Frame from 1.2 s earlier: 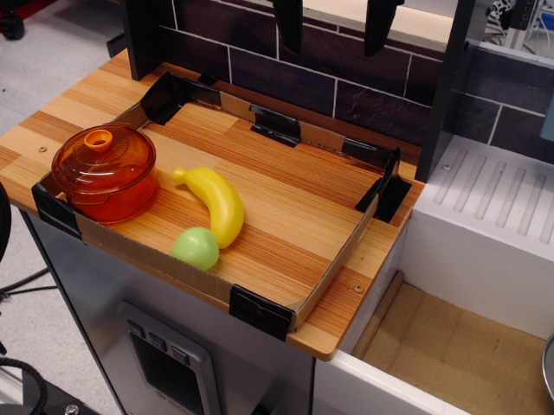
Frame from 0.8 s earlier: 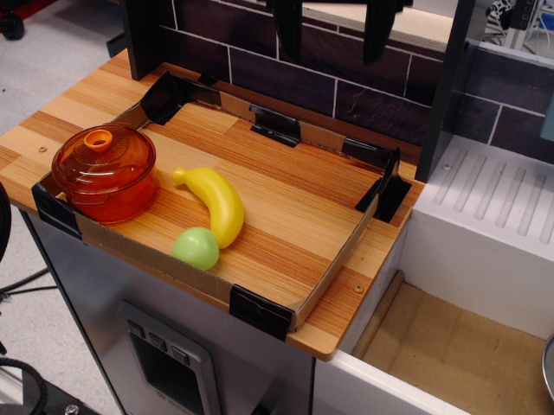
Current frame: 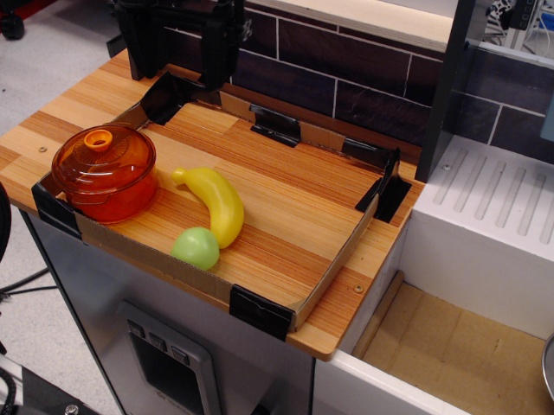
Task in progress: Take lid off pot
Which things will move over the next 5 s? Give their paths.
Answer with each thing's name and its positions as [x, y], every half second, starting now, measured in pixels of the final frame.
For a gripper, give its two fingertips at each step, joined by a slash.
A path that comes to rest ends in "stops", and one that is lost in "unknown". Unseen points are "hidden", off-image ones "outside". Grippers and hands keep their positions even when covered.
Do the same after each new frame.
orange transparent lid: [104, 157] [104, 157] [104, 157] [104, 156] [104, 153] [100, 150] [115, 121] [152, 92] [238, 116] [300, 164] [317, 188]
black robot gripper: [149, 74]/[215, 87] [95, 106]/[152, 125] [66, 128]/[120, 148] [60, 139]/[106, 155] [69, 143]/[103, 154] [72, 146]/[97, 152] [86, 115]/[114, 119] [124, 86]/[156, 87] [216, 115]/[250, 115] [280, 162]/[317, 166] [292, 179]/[345, 187]

